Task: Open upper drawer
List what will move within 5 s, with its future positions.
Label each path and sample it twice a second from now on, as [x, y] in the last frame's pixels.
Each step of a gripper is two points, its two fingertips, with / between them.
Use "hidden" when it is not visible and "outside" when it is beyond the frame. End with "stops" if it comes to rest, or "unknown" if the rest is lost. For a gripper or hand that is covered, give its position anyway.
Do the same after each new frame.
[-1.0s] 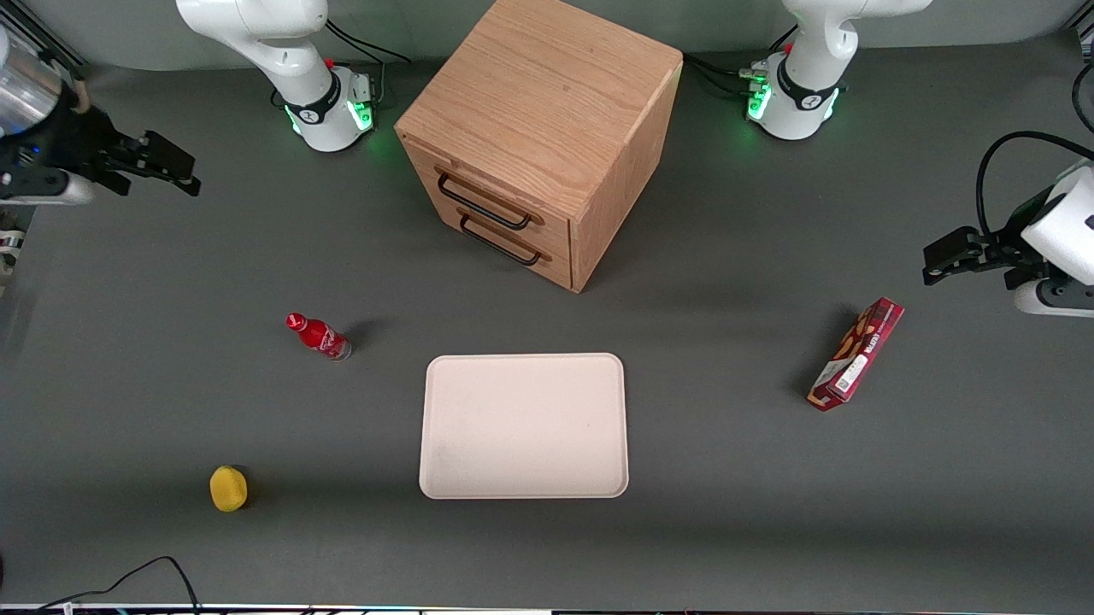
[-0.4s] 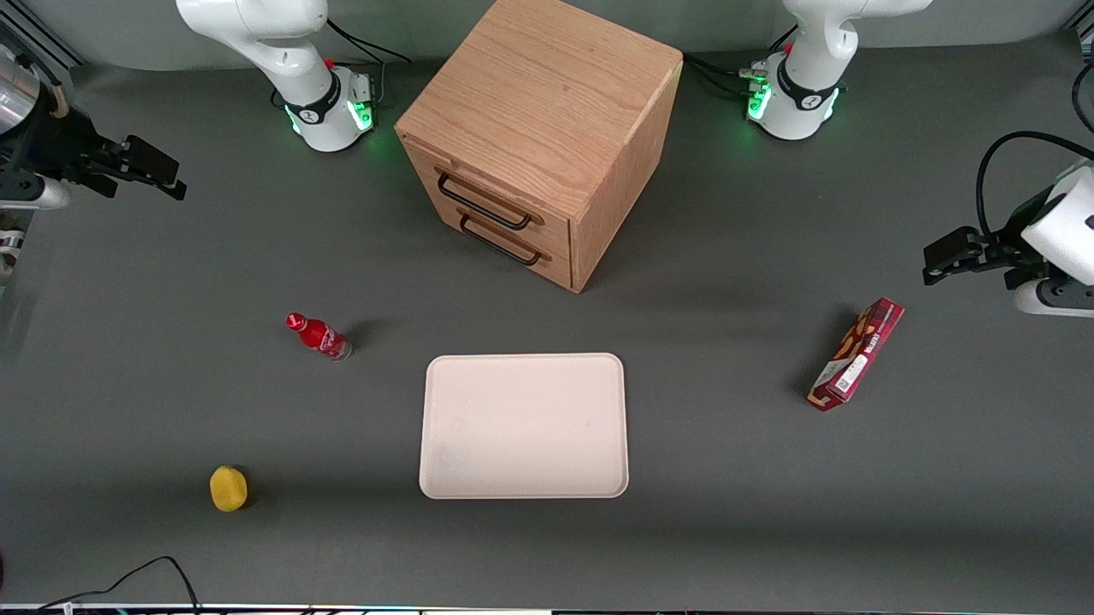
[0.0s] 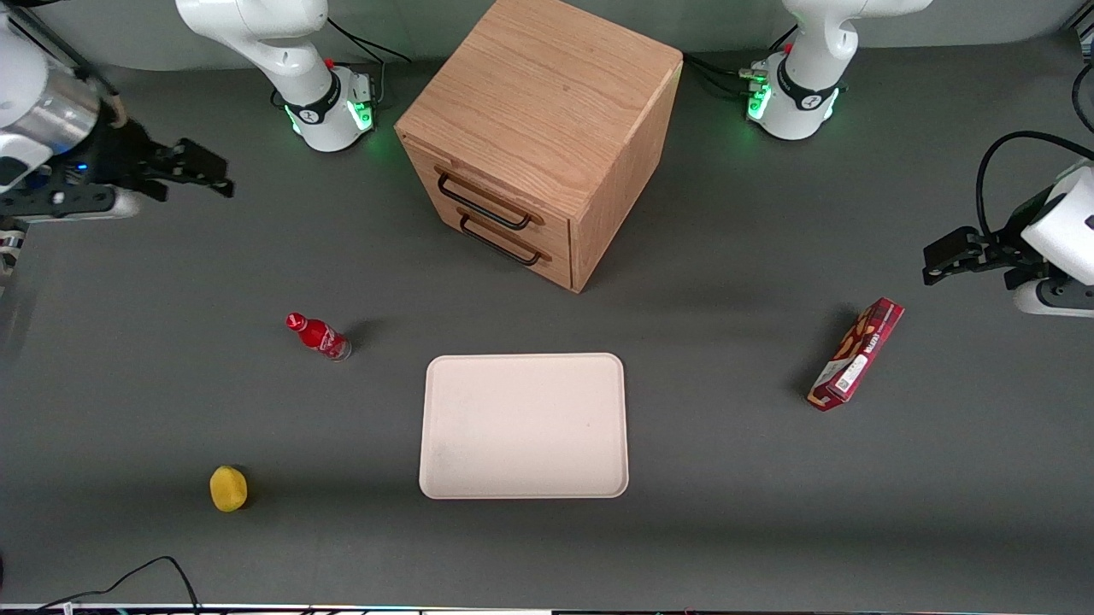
wooden upper drawer with black handle: [528, 145] [528, 145] [528, 145] [528, 145] [528, 145] [528, 145] [527, 148] [525, 151] [520, 158] [506, 176] [493, 195]
gripper: [167, 196]/[228, 192] [224, 203]/[281, 171] [370, 196]/[413, 147] [425, 254]/[460, 208] [447, 256]/[479, 214] [451, 241]/[484, 200] [449, 244]/[481, 203] [451, 245]/[482, 205] [438, 259]/[469, 218] [420, 282]/[452, 241] [408, 305]/[439, 264]

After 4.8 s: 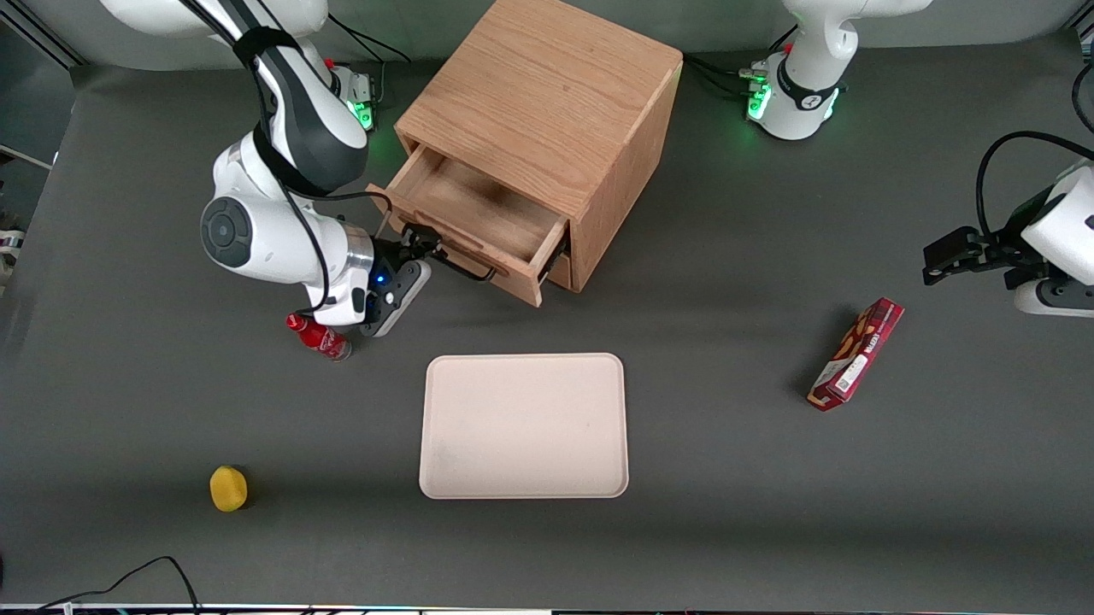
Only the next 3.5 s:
wooden upper drawer with black handle: [497, 190] [485, 207] [474, 221] [463, 237] [454, 250] stops
gripper: [411, 296]/[442, 256] [400, 323]/[432, 282] [389, 336]/[422, 296] [369, 351]/[401, 309] [353, 368]/[385, 326] [338, 372]/[372, 328] [264, 301]/[320, 269] [213, 191]/[272, 181]

